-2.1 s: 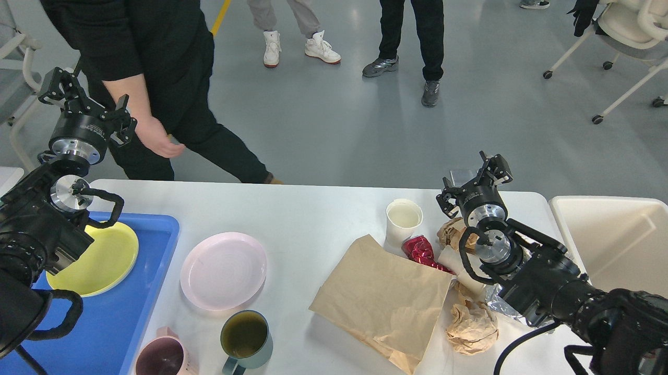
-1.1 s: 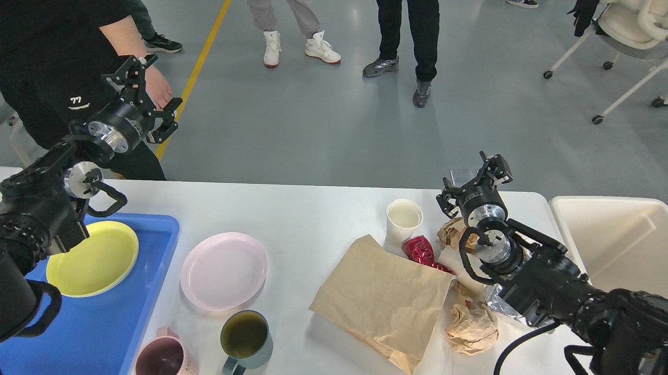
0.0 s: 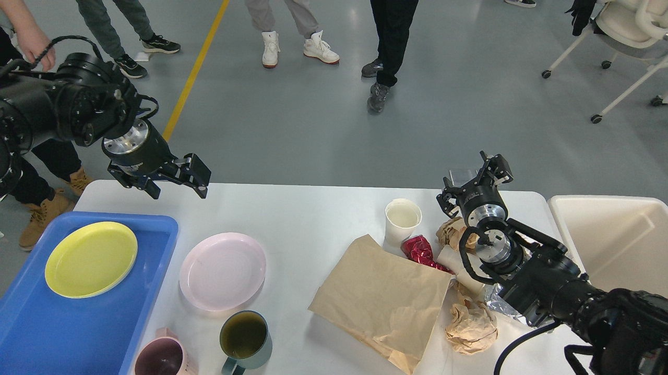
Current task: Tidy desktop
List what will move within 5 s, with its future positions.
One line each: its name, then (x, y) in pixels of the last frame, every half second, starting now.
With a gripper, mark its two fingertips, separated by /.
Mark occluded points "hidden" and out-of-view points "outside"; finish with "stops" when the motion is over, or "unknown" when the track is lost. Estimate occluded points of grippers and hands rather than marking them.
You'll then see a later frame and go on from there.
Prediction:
teal mug: (246, 342) (246, 342) (246, 342) (246, 342) (246, 342) (246, 342) (250, 338) (262, 303) (250, 232) (174, 225) (63, 276)
robot's left gripper: (203, 195)/(160, 194) (220, 258)/(175, 248) (242, 296)/(201, 280) (254, 310)/(215, 295) (244, 332)/(211, 318) (244, 330)/(222, 322) (231, 335)/(231, 335) (242, 302)/(242, 302) (227, 212)/(227, 212) (150, 217)/(150, 217) (18, 279)/(18, 279)

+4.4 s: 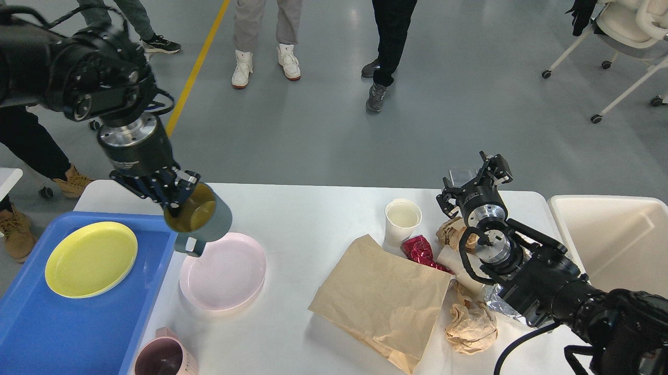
teal mug: (198, 216) (76, 264) (12, 323) (18, 333) (25, 337) stops
robot's left gripper: (177, 206)/(177, 206) (39, 267)/(39, 267) outside outside outside (14, 290)/outside (144, 218)/(95, 218) (180, 196)/(129, 184) (180, 227)/(130, 215) (164, 319)/(114, 312) (151, 361)/(100, 355)

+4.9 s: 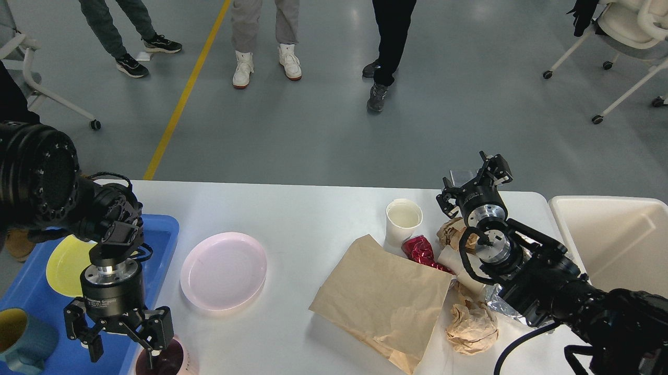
pink mug: (165, 358) (165, 358) (170, 360) (176, 361) (184, 354) (213, 276) (206, 215) (137, 255) (76, 315) (84, 324) (89, 329)
robot's left gripper: (147, 361)/(96, 355) (156, 357)/(107, 350) (159, 358)/(125, 352) (160, 368)/(146, 366) (156, 361)/(156, 361) (187, 280)/(187, 280) (180, 210)/(180, 210) (107, 261)/(107, 261) (44, 324)/(44, 324) (60, 339)/(57, 341) (75, 334)/(43, 345)

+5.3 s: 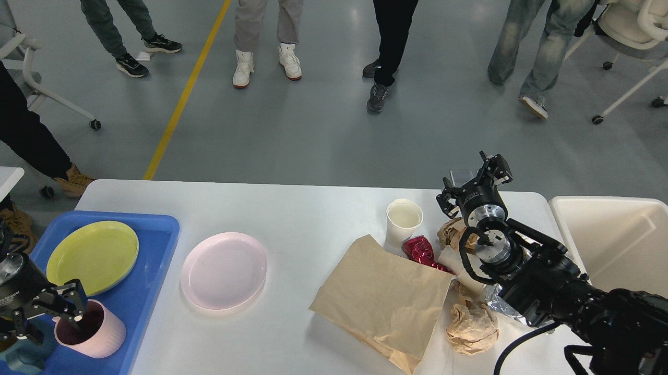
robot's left gripper: (80, 322)/(30, 338) (130, 222)/(81, 223) (190, 153)/(141, 143) (186, 138)/(134, 126) (215, 223)/(170, 214) (212, 270)/(171, 264) (197, 272)/(156, 265) (203, 282)/(162, 280) (188, 278)/(147, 279) (192, 274)/(151, 276) (200, 276)/(161, 278)

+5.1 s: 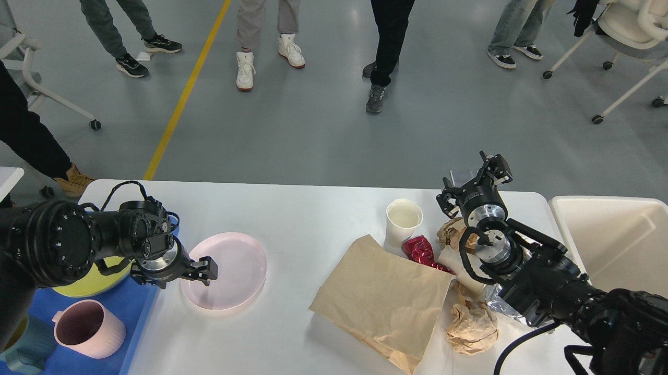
pink plate: (223, 272) (223, 272) (223, 279) (223, 306) (224, 299) (228, 293) stops
robot's left gripper: (203, 279)/(164, 282) (198, 286)/(172, 288) (192, 294)/(174, 295) (180, 305)/(180, 305) (179, 296)/(179, 296) (167, 241)/(167, 241) (174, 243)/(160, 243) (170, 216)/(118, 214) (175, 218)/(121, 211) (210, 260)/(168, 254) (210, 282)/(169, 278)

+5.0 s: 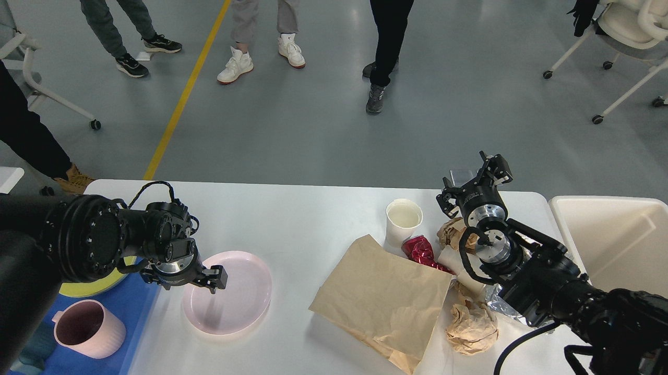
pink plate: (228, 293) (228, 293) (230, 293) (234, 293) (234, 292) (225, 263) (208, 213) (165, 174) (93, 200) (72, 221) (82, 237)
robot's left gripper: (210, 281)/(169, 278) (202, 291)/(169, 289) (196, 293)/(181, 292) (189, 298)/(189, 298) (193, 295)/(193, 295) (181, 255)/(181, 255) (150, 192)/(150, 192) (108, 170)/(108, 170) (26, 210)/(26, 210) (12, 247)/(12, 247) (32, 262)/(32, 262)

